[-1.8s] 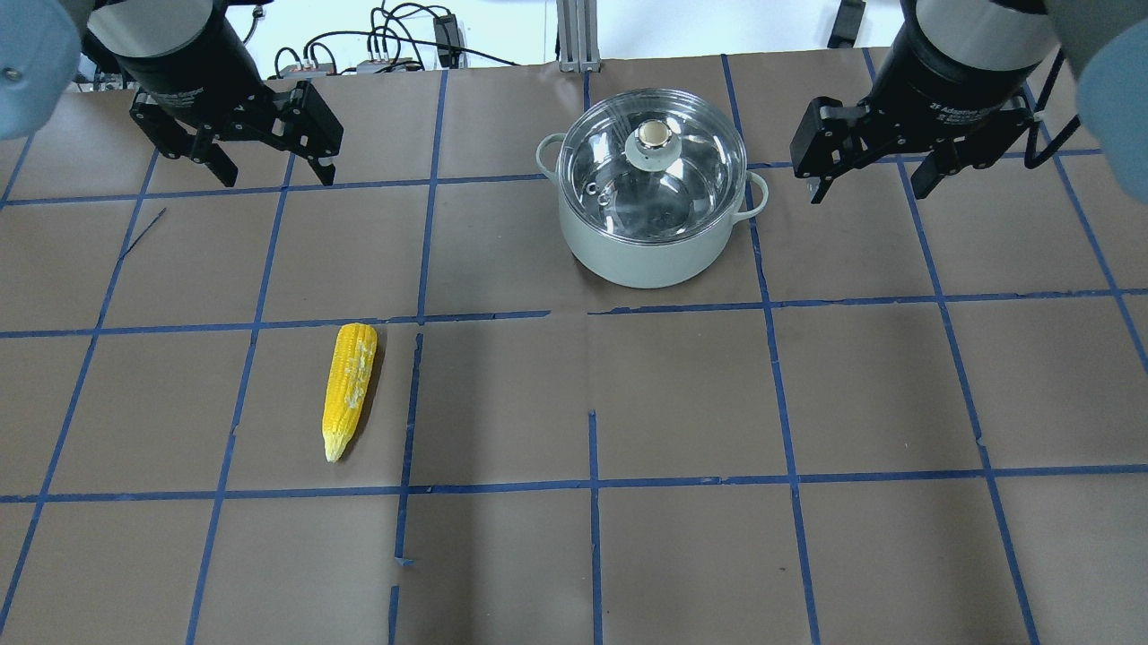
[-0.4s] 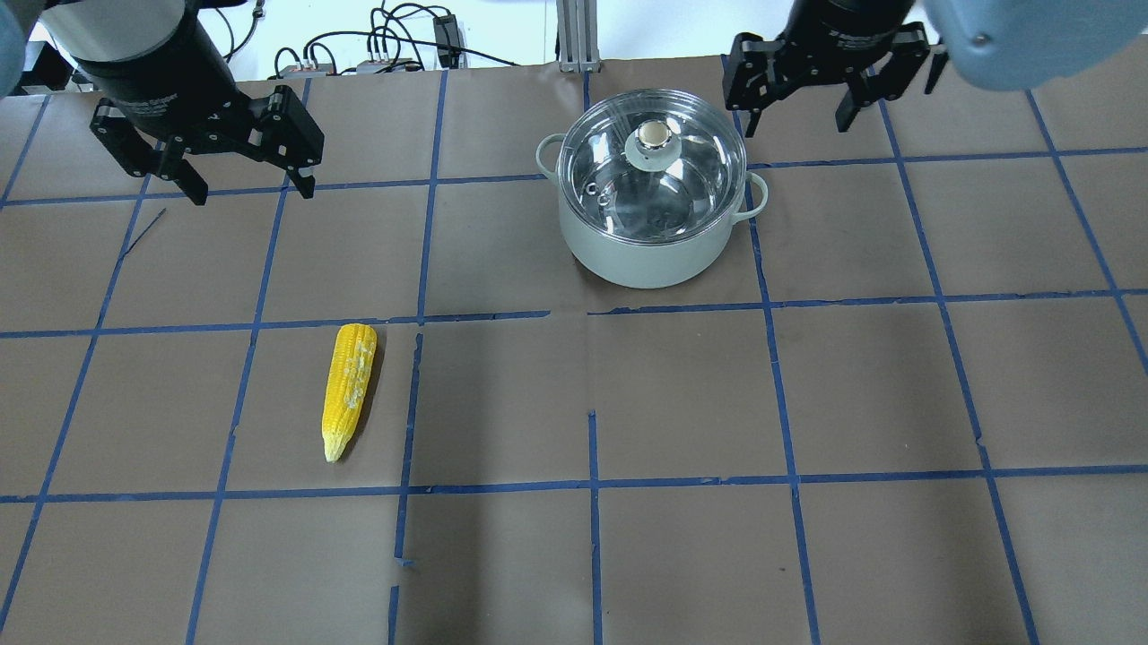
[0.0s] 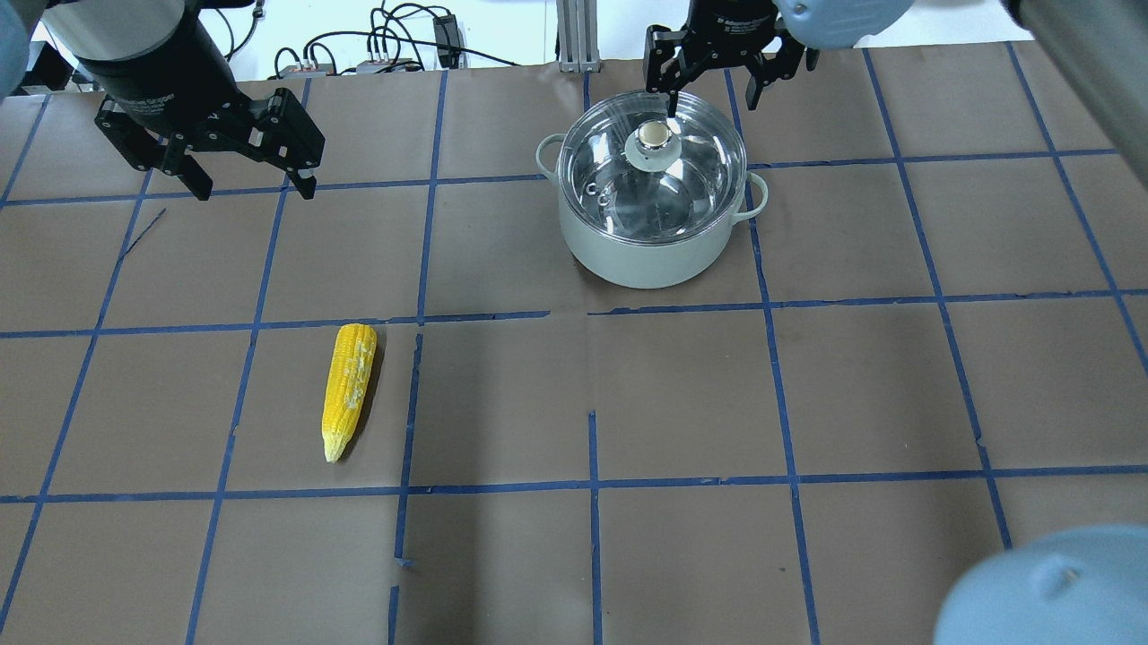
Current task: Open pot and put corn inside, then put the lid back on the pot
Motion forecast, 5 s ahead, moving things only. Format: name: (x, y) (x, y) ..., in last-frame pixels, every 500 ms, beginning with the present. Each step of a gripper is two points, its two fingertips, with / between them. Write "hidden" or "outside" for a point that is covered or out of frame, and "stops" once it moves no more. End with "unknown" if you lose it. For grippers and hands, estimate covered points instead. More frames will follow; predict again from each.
glass pot lid: (651, 163) (651, 163) (651, 163) (651, 163) (651, 163) (651, 163) (651, 162) (653, 152) (699, 97) (752, 107) (804, 137)
yellow corn cob: (348, 389) (348, 389) (348, 389) (348, 389) (348, 389) (348, 389) (348, 389) (348, 389) (348, 389) (362, 363) (381, 330)
robot's left gripper: (212, 193)/(308, 191) (225, 199)/(319, 195) (228, 194)/(321, 191) (233, 196)/(325, 192) (246, 223)/(333, 218) (274, 295)/(348, 287) (310, 347)/(376, 341) (322, 360)/(385, 357) (329, 359)/(386, 358) (339, 360)/(378, 360) (355, 332)/(375, 332)
robot's right gripper: (673, 113)/(746, 108) (647, 113)/(712, 108) (621, 135)/(681, 130) (624, 140)/(681, 134) (625, 149)/(679, 143) (627, 150)/(676, 145) (633, 147)/(670, 143) (635, 135)/(672, 131) (674, 77)/(714, 74) (764, 38)/(809, 35) (802, 70)/(852, 68)

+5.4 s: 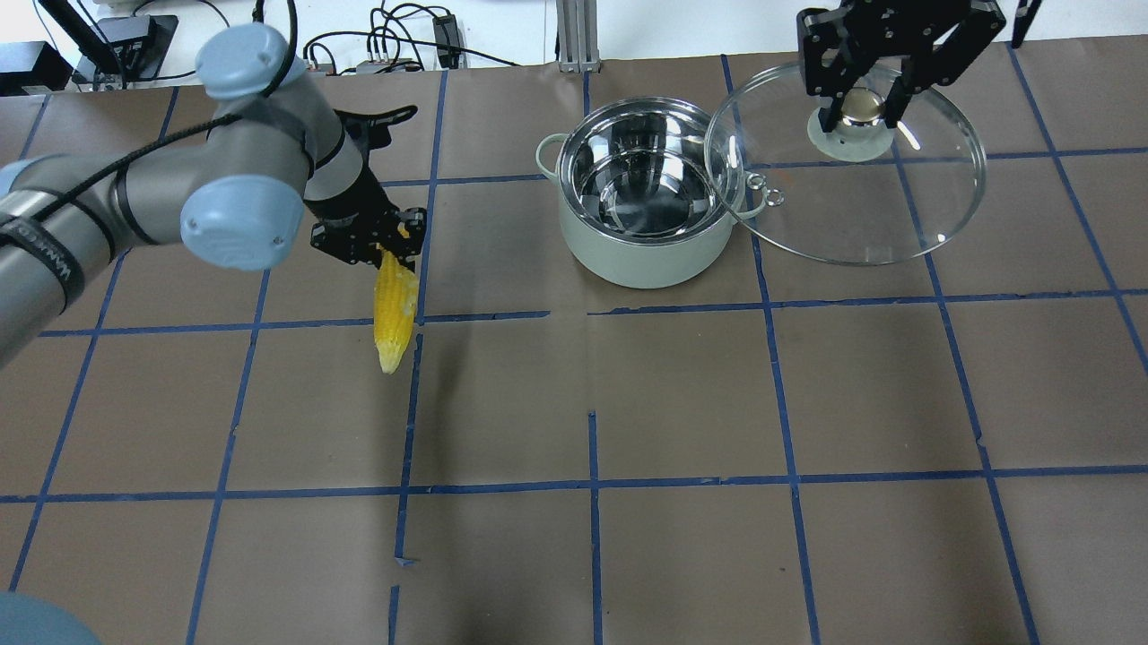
glass pot lid: (845, 159) (869, 231) (875, 256) (869, 250) (865, 242) (865, 239) (846, 227) (785, 198) (723, 169) (679, 154) (654, 154)
yellow corn cob: (395, 305) (495, 214) (570, 163) (616, 151) (634, 171) (648, 186) (660, 188) stops
robot's left gripper: (389, 271)/(409, 267) (486, 174)/(506, 169) (558, 130)/(579, 126) (608, 118)/(627, 114) (614, 128)/(639, 123) (586, 129)/(653, 119) (507, 144)/(578, 133) (347, 202)/(427, 195) (255, 224)/(345, 209) (245, 228)/(339, 215) (264, 222)/(353, 210)
robot's right gripper: (826, 132)/(880, 130) (853, 211)/(913, 209) (854, 234)/(915, 232) (846, 225)/(905, 224) (844, 215)/(902, 214) (844, 215)/(903, 213) (841, 204)/(899, 202) (813, 181)/(867, 179) (712, 138)/(760, 136) (658, 127)/(699, 124) (636, 132)/(675, 127)

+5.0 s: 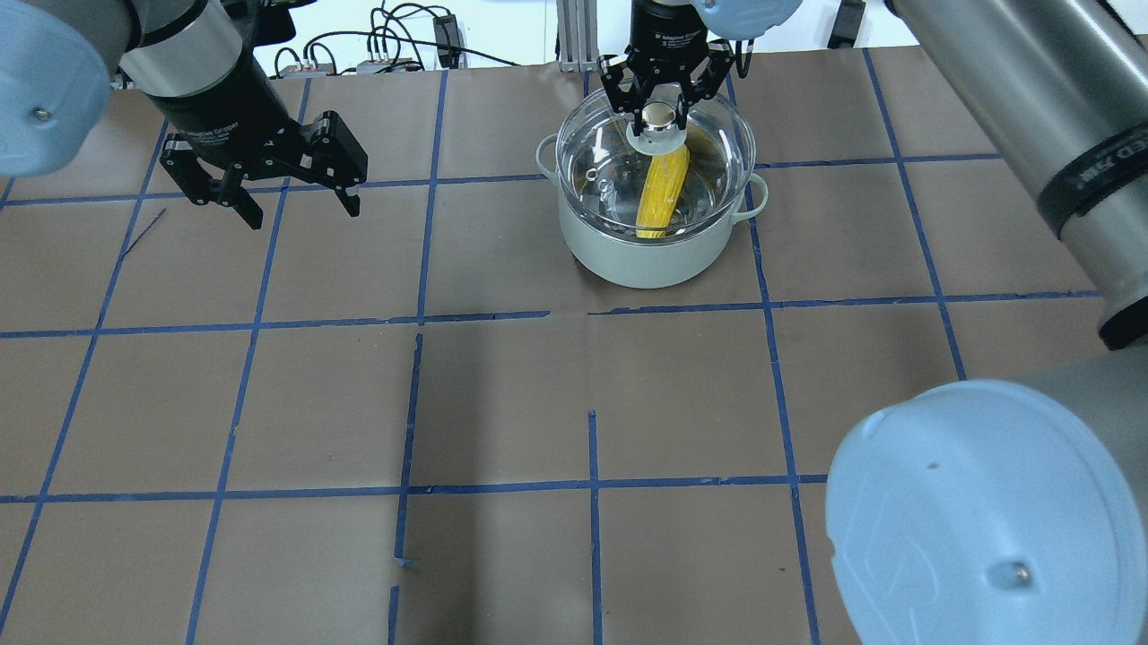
robot's right gripper: (637, 132)/(676, 128) (633, 131)/(671, 127) (634, 138)/(670, 133) (633, 142)/(670, 137) (633, 144)/(670, 139) (633, 146)/(670, 141) (633, 148)/(670, 143) (634, 148)/(670, 143) (626, 143)/(679, 136) (639, 105)/(699, 98) (734, 47)/(808, 40)

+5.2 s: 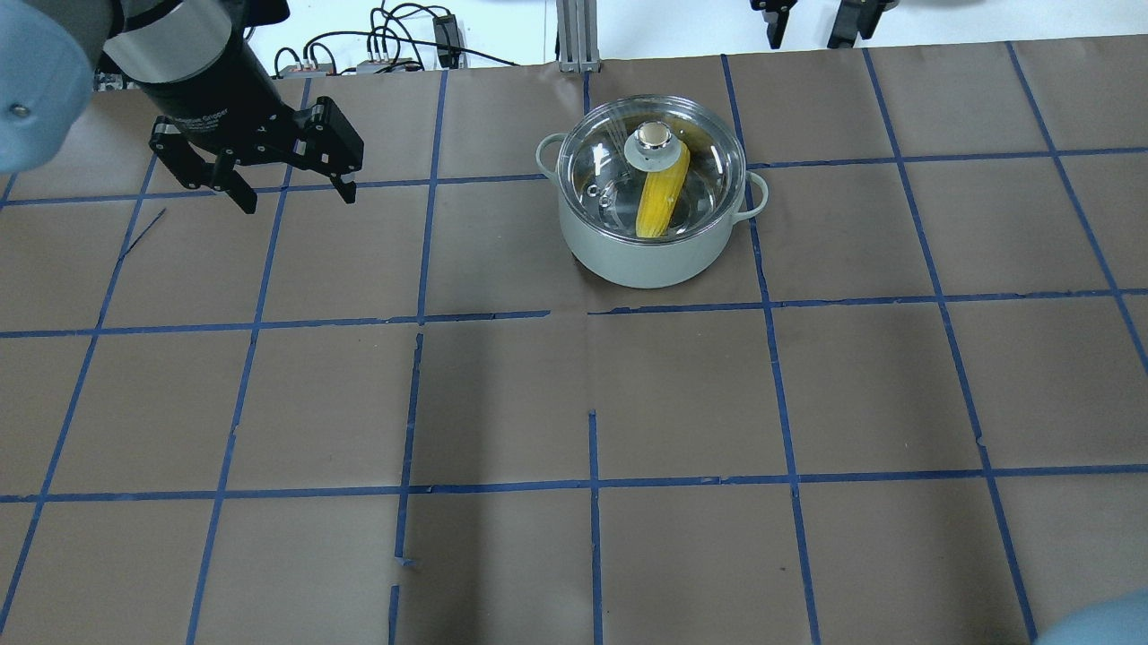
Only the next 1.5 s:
robot's right gripper: (774, 47)/(856, 41) (801, 112)/(888, 106) (809, 175)/(895, 170) (816, 200)/(903, 195)

